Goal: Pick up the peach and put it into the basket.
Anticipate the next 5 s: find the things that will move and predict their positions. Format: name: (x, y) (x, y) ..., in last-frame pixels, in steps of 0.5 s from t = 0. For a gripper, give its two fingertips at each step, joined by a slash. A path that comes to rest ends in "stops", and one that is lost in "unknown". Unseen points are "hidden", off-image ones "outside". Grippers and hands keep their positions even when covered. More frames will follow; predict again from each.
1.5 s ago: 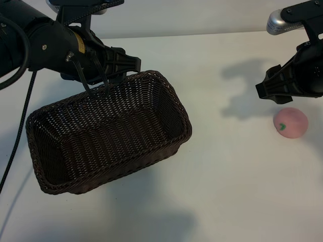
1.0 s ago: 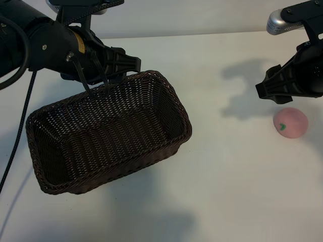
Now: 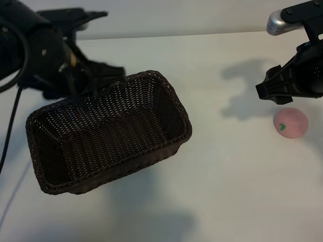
dark brown wicker basket: (108, 132) (108, 132) (108, 132) (108, 132) (108, 132) (109, 130) (113, 122) (119, 107) (140, 98) (161, 89) (179, 100)
left gripper: (107, 93)/(101, 95) (84, 117)/(77, 118) (61, 140)/(54, 142) (55, 153)/(40, 158) (63, 155)/(45, 162) (63, 159)/(54, 163) (64, 152)/(58, 155) (66, 133)/(60, 136) (84, 116)/(78, 118) (101, 99)/(95, 100) (123, 105)/(117, 106)

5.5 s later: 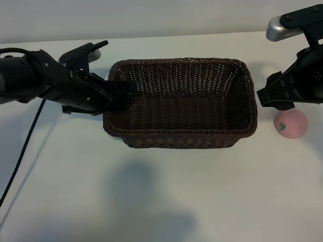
left gripper: (125, 108)/(119, 109) (128, 107)/(113, 110) (130, 98)/(83, 108) (70, 77)/(23, 87) outside outside outside outside outside outside outside
right gripper: (283, 109)/(292, 107) (283, 110)/(292, 107) (284, 112)/(293, 110) (284, 114)/(294, 112) (284, 114)/(294, 112) (284, 114)/(294, 112) (284, 114)/(294, 112) (284, 114)/(293, 111) (283, 113)/(293, 111) (281, 110)/(294, 108) (276, 109)/(314, 108)

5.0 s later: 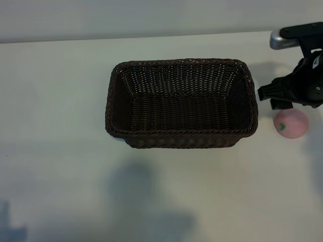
pink peach: (291, 123) (291, 123) (294, 125) (300, 115) (311, 91) (291, 78) (238, 90) (208, 105) (198, 117) stops
right gripper: (276, 108)/(314, 107) (279, 120)/(308, 119) (285, 127)/(303, 126) (300, 117)/(308, 116) (314, 91)/(319, 90) (295, 78)/(300, 77) (241, 89)/(250, 89) (210, 105)/(218, 103) (195, 101)/(218, 98) (209, 61)/(239, 54) outside

